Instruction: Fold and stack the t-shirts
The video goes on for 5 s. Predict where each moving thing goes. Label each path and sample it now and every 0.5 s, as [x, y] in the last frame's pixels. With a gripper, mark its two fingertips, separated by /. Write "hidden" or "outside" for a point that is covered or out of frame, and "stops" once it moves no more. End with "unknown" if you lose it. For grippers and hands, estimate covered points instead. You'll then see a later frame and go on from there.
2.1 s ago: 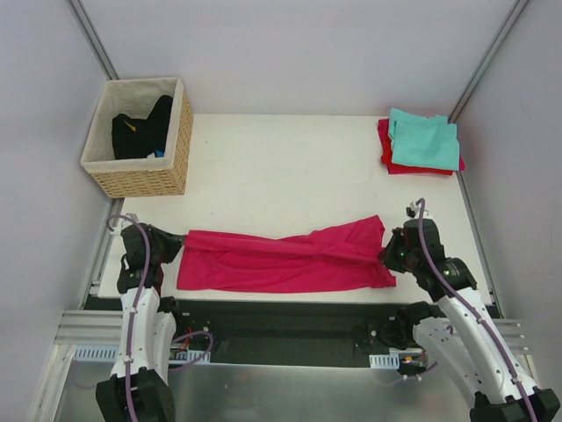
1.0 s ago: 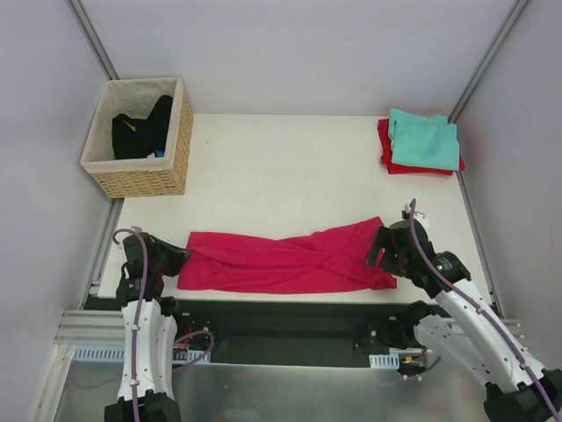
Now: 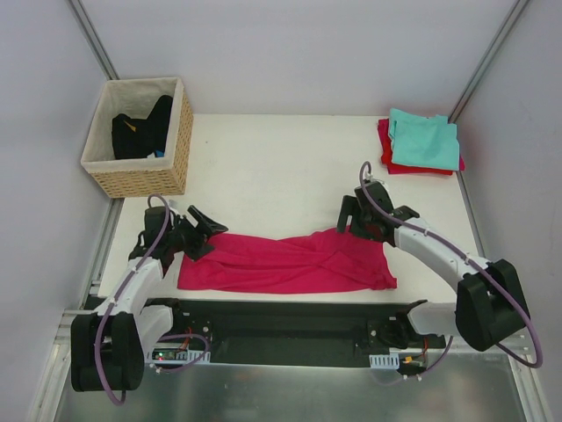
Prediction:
magenta t-shirt: [294, 260] [294, 259] [294, 258] [296, 257] [298, 255] [299, 255] [299, 254] [285, 241] [269, 227] [264, 224] [264, 224]
robot's left gripper: [213, 244]/[225, 227] [218, 242]/[229, 226] [217, 250]/[228, 234] [204, 244]/[214, 226] [199, 213]/[209, 197] [214, 225]/[223, 212] [216, 229]/[225, 216] [216, 228]/[225, 214] [215, 226]/[225, 212] [219, 211]/[228, 202] [231, 247]/[241, 234]
robot's right gripper: [339, 228]/[364, 234] [337, 229]/[362, 235] [342, 232]/[367, 239] [348, 224]/[371, 233] [346, 200]/[370, 208] [335, 227]/[358, 236] [334, 222]/[355, 232] [319, 190]/[339, 199] [280, 158]/[299, 166] [296, 133]/[319, 140] [328, 152]/[354, 156]

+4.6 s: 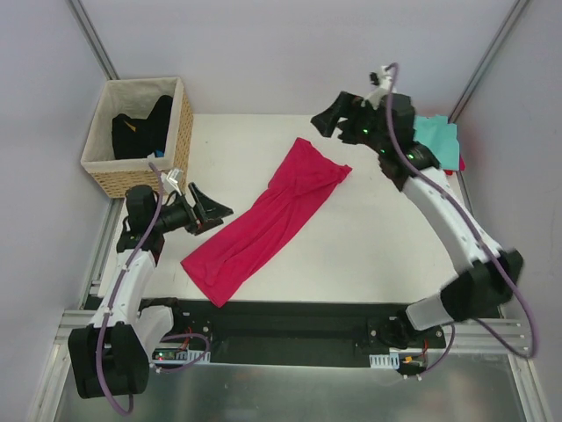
magenta t-shirt: [264, 224] [264, 224] [264, 224] [268, 225] [302, 226] [309, 228] stops
robot's left gripper: [223, 219]/[231, 209] [231, 251]/[243, 238] [232, 267]/[249, 255] [243, 279]/[264, 269] [311, 285]/[334, 284] [325, 251]/[347, 252] [259, 218]/[279, 213] [250, 224]/[271, 216] [247, 223]/[268, 215] [244, 223]/[265, 214] [245, 227]/[265, 218]
robot's right gripper: [313, 120]/[337, 125] [329, 165]/[354, 169] [330, 168]/[355, 171] [329, 171]/[355, 175] [343, 173]/[371, 177] [347, 172]/[373, 180] [310, 147]/[332, 155] [282, 158]/[300, 167] [265, 162]/[282, 170] [258, 152]/[273, 162] [261, 161]/[278, 168]

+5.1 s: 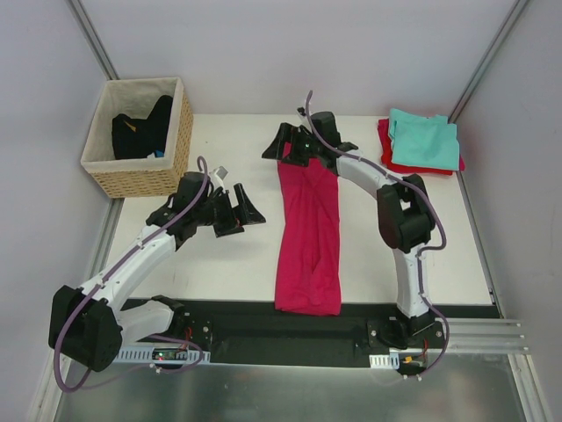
magenta t-shirt: [309, 229] [307, 226] [305, 223] [302, 215] [300, 210] stops
robot's left gripper: [245, 228]/[264, 219] [245, 227]/[265, 218] [246, 229]/[265, 220] [248, 231]/[268, 221] [253, 225]/[271, 217] [254, 260]/[271, 254] [254, 277]/[271, 270] [263, 275]/[279, 268] [266, 280]/[272, 277] [267, 283]/[267, 282] [268, 281]/[269, 281]
robot's right gripper: [264, 156]/[282, 161] [270, 168]/[290, 172] [266, 165]/[285, 169] [259, 150]/[278, 156] [282, 154]/[304, 158] [312, 230]/[338, 229] [336, 262]/[362, 265] [328, 277]/[351, 280] [314, 280]/[336, 283] [307, 284]/[329, 285] [312, 284]/[328, 285]

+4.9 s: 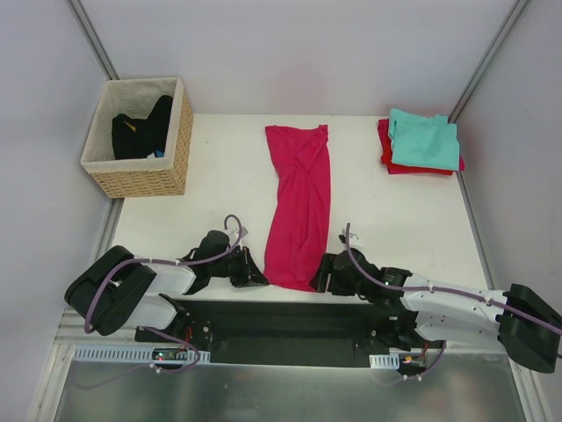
magenta t-shirt: [299, 208] [299, 208] [300, 209] [301, 215] [302, 216] [304, 201] [305, 193] [304, 194] [304, 189] stops
robot's left gripper: [268, 282]/[269, 281] [269, 281]/[269, 281] [268, 281]/[269, 281] [279, 278]/[279, 277] [281, 285]/[281, 285] [286, 254]/[287, 254] [286, 248]/[287, 248] [281, 230]/[282, 230] [291, 205]/[291, 205] [284, 195]/[284, 195] [277, 172]/[296, 166]
robot's right gripper: [310, 283]/[328, 285] [314, 282]/[327, 283] [317, 282]/[317, 282] [320, 292]/[320, 292] [324, 285]/[324, 285] [336, 265]/[336, 265] [341, 240]/[341, 240] [332, 224]/[332, 224] [332, 201]/[332, 201] [317, 194]/[331, 199] [317, 172]/[343, 179]

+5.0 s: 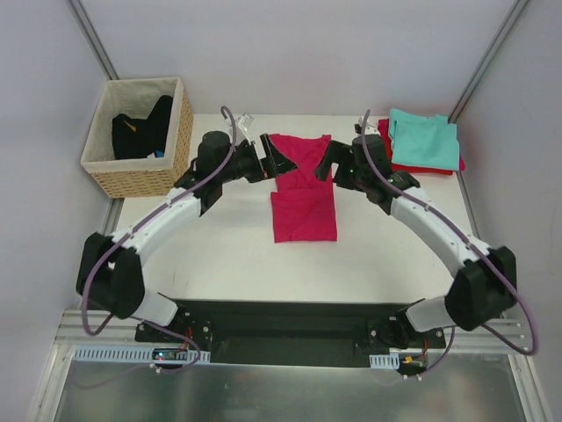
magenta t-shirt: [303, 188] [303, 188] [303, 188] [303, 188] [303, 188] [303, 189] [303, 189] [302, 191] [295, 209] [298, 215] [298, 215]
robot's left gripper: [278, 171]/[297, 167] [283, 235]/[303, 231] [292, 222]/[310, 218] [284, 223]/[294, 215] [284, 238]/[292, 225] [283, 232]/[294, 222] [282, 233]/[296, 222] [279, 237]/[292, 227] [280, 259]/[295, 251] [271, 266]/[288, 259] [262, 263]/[283, 256]
robot's right gripper: [316, 171]/[343, 179] [314, 221]/[340, 225] [308, 219]/[334, 223] [310, 207]/[332, 213] [311, 217]/[325, 226] [310, 217]/[322, 227] [312, 218]/[324, 229] [312, 225]/[324, 235] [311, 247]/[325, 255] [315, 264]/[333, 270] [322, 262]/[345, 265]

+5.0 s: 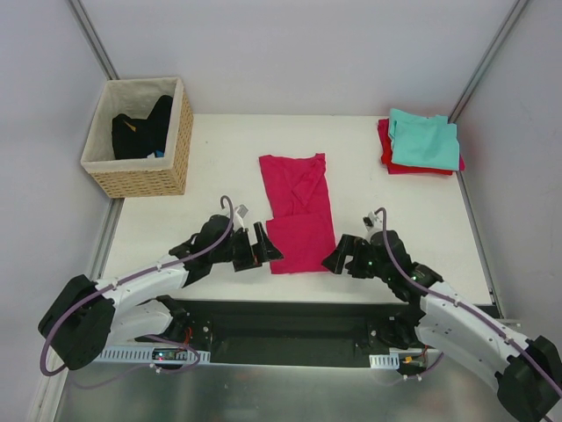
magenta t-shirt: [298, 215] [298, 215] [298, 215] [298, 215] [298, 215] [300, 218] [301, 228] [301, 218] [299, 208] [301, 200] [303, 192]
robot's left gripper: [262, 263]/[283, 256] [265, 269]/[283, 261] [271, 269]/[278, 265] [276, 269]/[276, 269] [278, 268]/[278, 268] [275, 269]/[276, 269] [275, 280]/[276, 280] [274, 248]/[275, 248] [273, 219]/[274, 219] [280, 187]/[280, 187] [276, 175]/[276, 175]
robot's right gripper: [322, 262]/[345, 265] [329, 267]/[352, 271] [326, 262]/[344, 265] [324, 262]/[337, 264] [330, 267]/[330, 267] [329, 272]/[329, 272] [333, 279]/[333, 279] [335, 259]/[335, 259] [334, 216]/[334, 216] [326, 188]/[326, 188] [327, 170]/[327, 170]

